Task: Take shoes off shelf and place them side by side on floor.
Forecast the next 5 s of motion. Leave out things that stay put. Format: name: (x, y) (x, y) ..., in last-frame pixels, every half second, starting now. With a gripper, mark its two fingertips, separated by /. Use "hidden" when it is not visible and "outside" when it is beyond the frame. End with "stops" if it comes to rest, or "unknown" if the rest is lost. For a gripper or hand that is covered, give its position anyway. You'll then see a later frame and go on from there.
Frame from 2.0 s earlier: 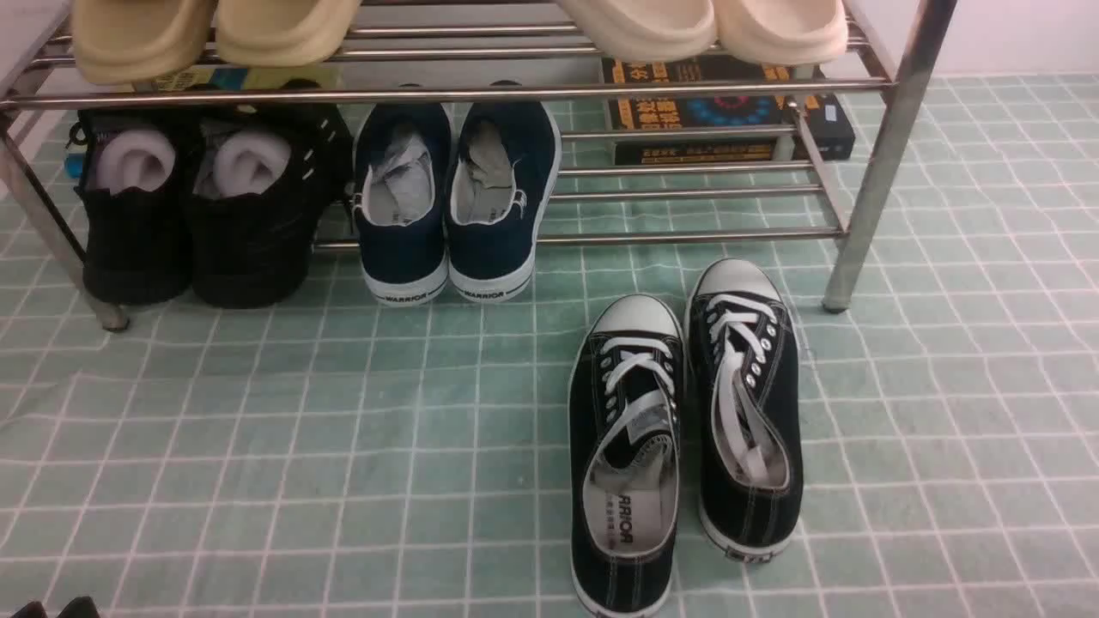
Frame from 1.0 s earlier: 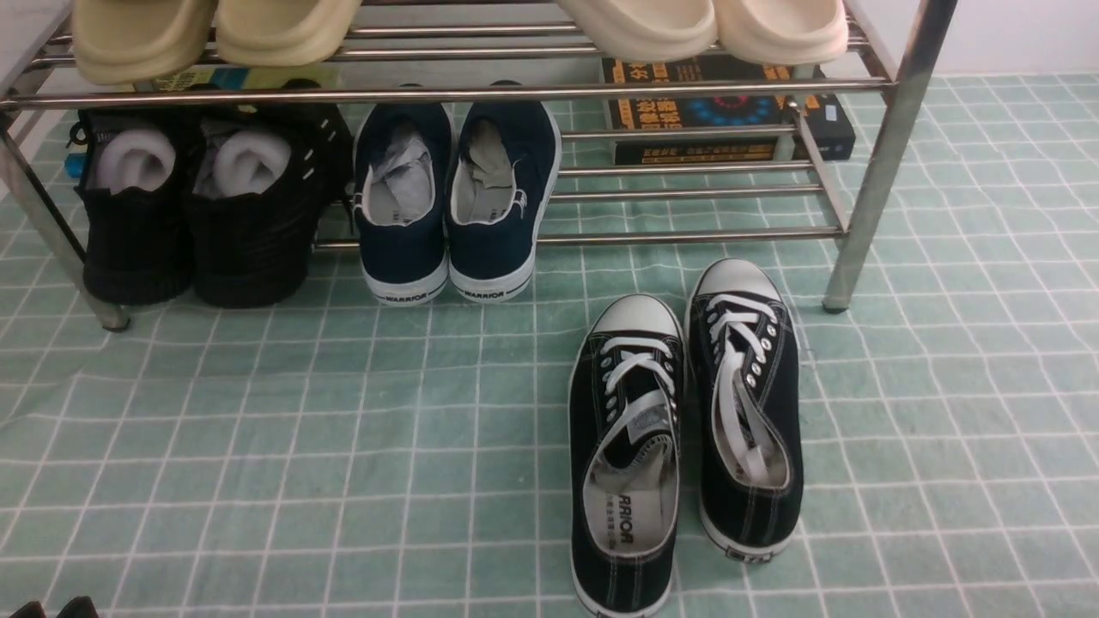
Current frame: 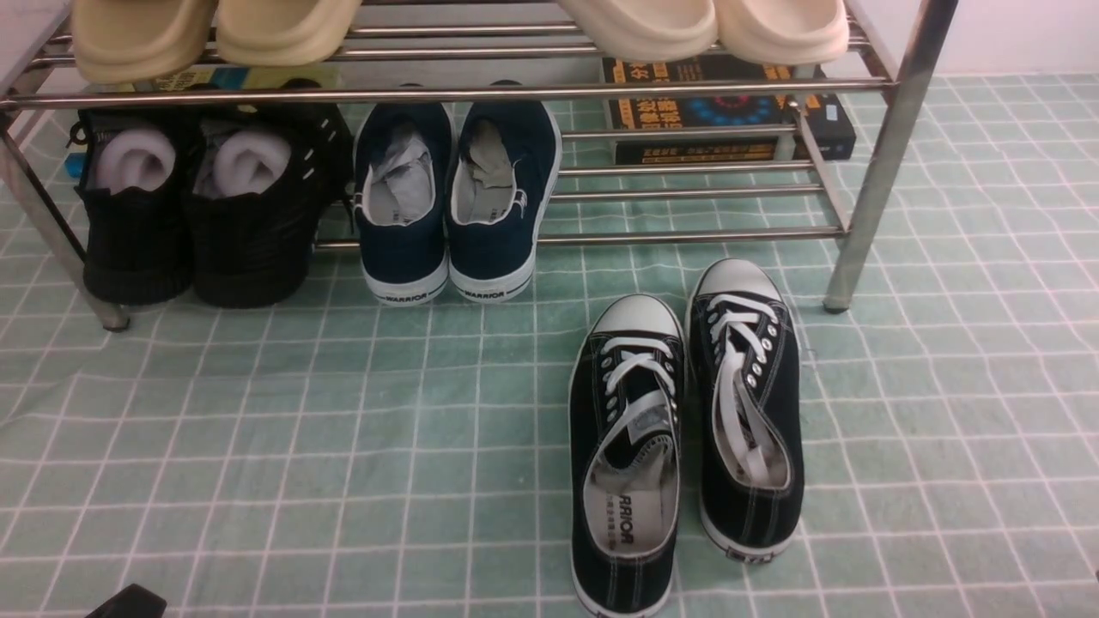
navy slip-on shoe: (404, 197) (404, 197) (404, 197) (404, 197) (404, 197) (404, 197) (387, 203) (361, 213) (239, 201) (283, 479) (347, 426)
robot's left gripper: outside/(145, 611) (92, 575)/(92, 575) (124, 362)/(154, 349) (272, 228)/(327, 209) (323, 224)/(370, 207) (340, 220)/(383, 203) (363, 209)/(369, 207) (318, 176)/(324, 173) (170, 150)/(179, 147) (214, 458)/(223, 455) (292, 420)/(298, 417)
robot's right gripper: outside outside (1020, 541)/(1022, 540) (959, 597)/(962, 596) (953, 587)/(957, 585) (944, 574)/(950, 570) (940, 569)/(948, 564) (940, 570)/(950, 564) (937, 570)/(949, 564) stops

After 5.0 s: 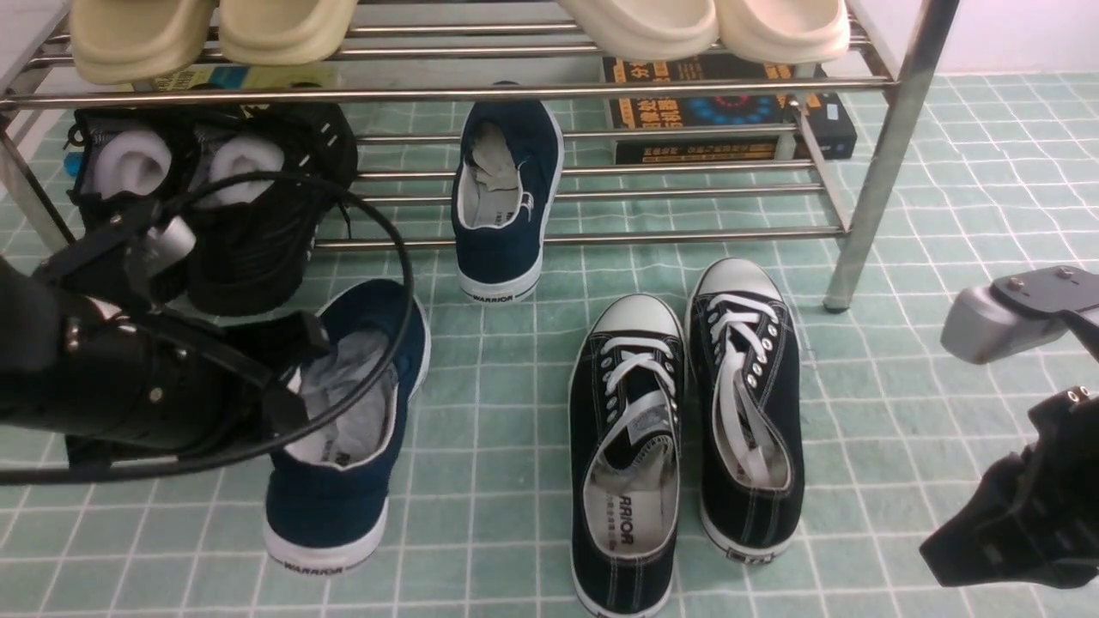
navy slip-on shoe: (347, 426) (363, 435) (377, 445) (381, 455) stops
navy slip-on shoe: (505, 196) (505, 196) (505, 196) (505, 196) (505, 196) (506, 197) (509, 203) (513, 208) (491, 253) (512, 376) (518, 377)
robot's left gripper: (292, 420)/(298, 417) (327, 431)/(333, 427) (311, 451)/(353, 431) (219, 463)/(244, 461) (163, 498)/(165, 498) outside (12, 526)/(16, 524) (10, 524)/(15, 522) (10, 501)/(18, 498) (13, 498)/(23, 494) (23, 494)/(36, 489)
robot's right gripper: (930, 567)/(944, 560) (932, 575)/(948, 567) outside/(963, 615) (944, 561)/(951, 557) (630, 396)/(634, 394) (454, 228)/(494, 219) (421, 221)/(466, 212) (474, 235)/(480, 233) (466, 192)/(473, 191) (482, 389)/(491, 385) (477, 345)/(485, 342)

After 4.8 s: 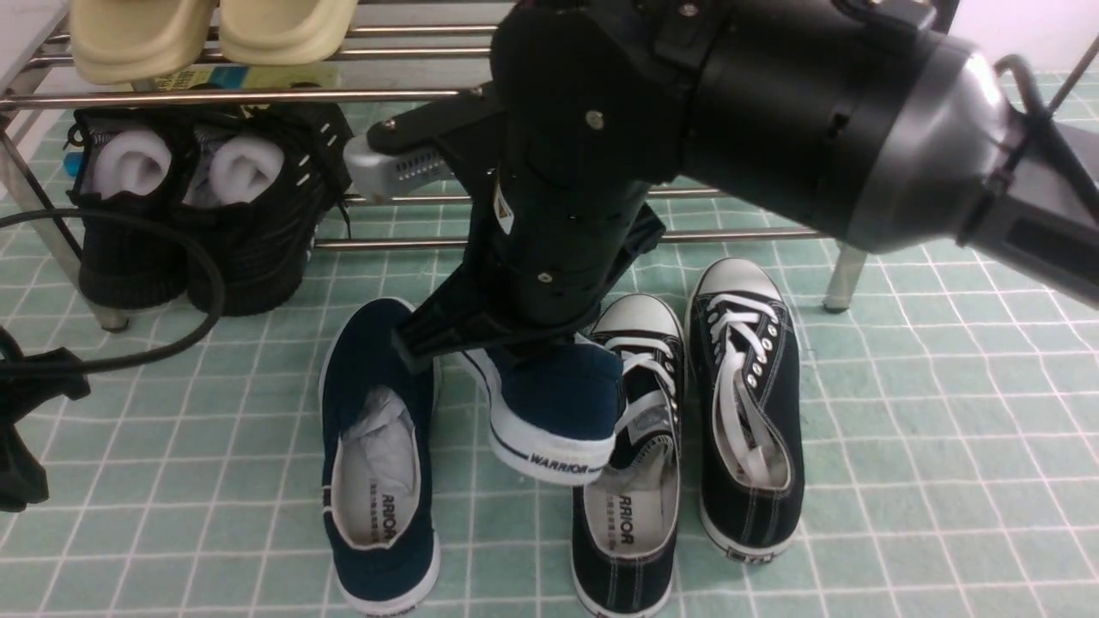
navy slip-on shoe: (525, 385) (507, 366) (493, 402) (492, 407) (492, 413) (491, 417) (493, 417) (497, 405) (500, 393) (501, 391) (497, 406)
robot's left gripper: (23, 493)/(35, 488) (23, 495)/(36, 489) (21, 502)/(37, 495) (21, 513)/(38, 505) (20, 514)/(40, 505) (18, 513)/(42, 502) (16, 515)/(43, 503) stops
robot's right gripper: (502, 353)/(510, 349) (486, 376)/(493, 372) (450, 439)/(463, 434) (371, 353)/(438, 324) (449, 268)/(460, 263) (482, 358)/(530, 316) (512, 360)/(514, 358) (501, 336)/(503, 334) (500, 330)/(505, 327) (502, 309)/(509, 303) (472, 349)/(514, 324)

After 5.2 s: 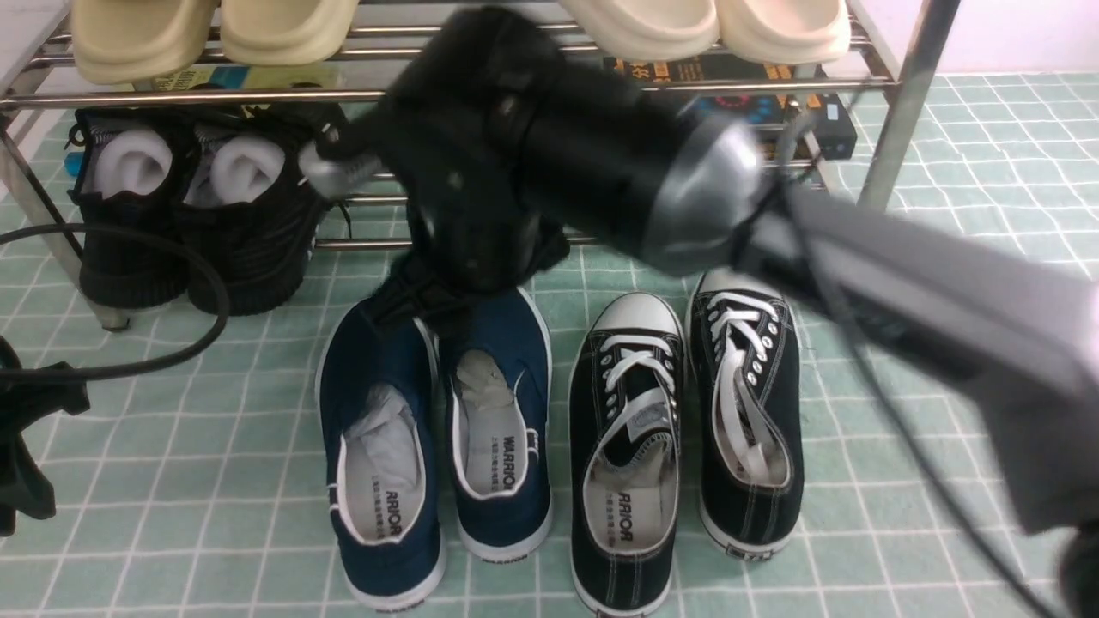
robot's left gripper: (10, 519)/(43, 504) (9, 519)/(45, 504) (7, 518)/(45, 502) (6, 520)/(44, 504) outside/(32, 505) outside/(22, 511) outside/(25, 524) (119, 515)/(122, 515) outside (33, 488)/(33, 488) (85, 506)/(89, 507)
robot's right gripper: (449, 317)/(508, 280) (619, 19)/(626, 16) outside (1080, 476)/(1080, 476) (1078, 480)/(1078, 478) (1092, 547)/(1093, 545) outside outside stops

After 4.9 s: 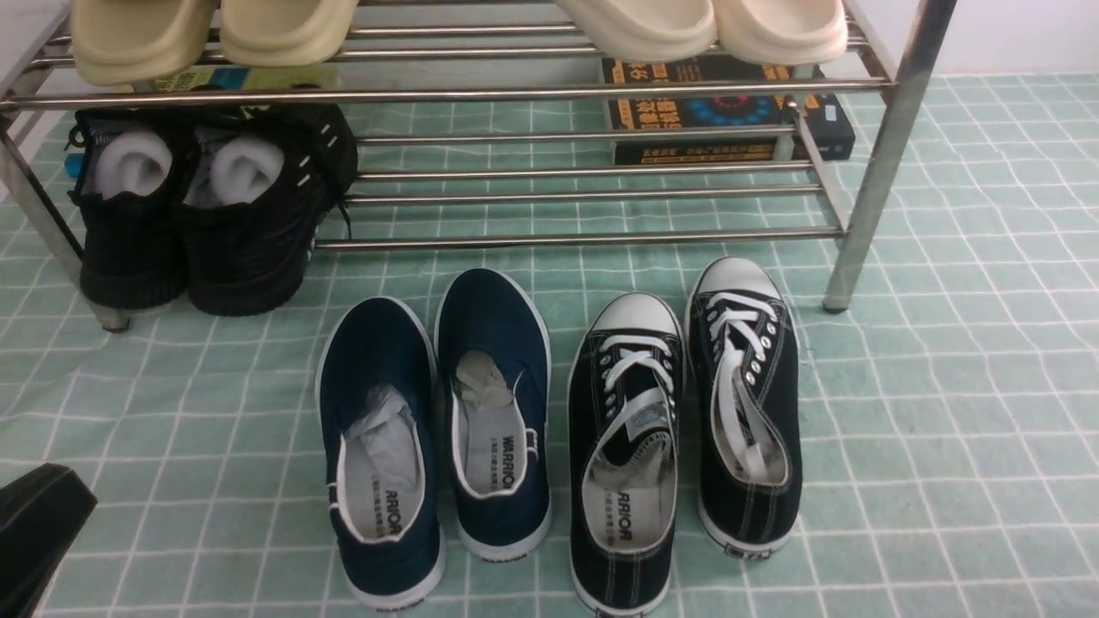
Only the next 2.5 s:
robot's left gripper: (68, 491)/(71, 492) (50, 588)/(56, 588) outside stops

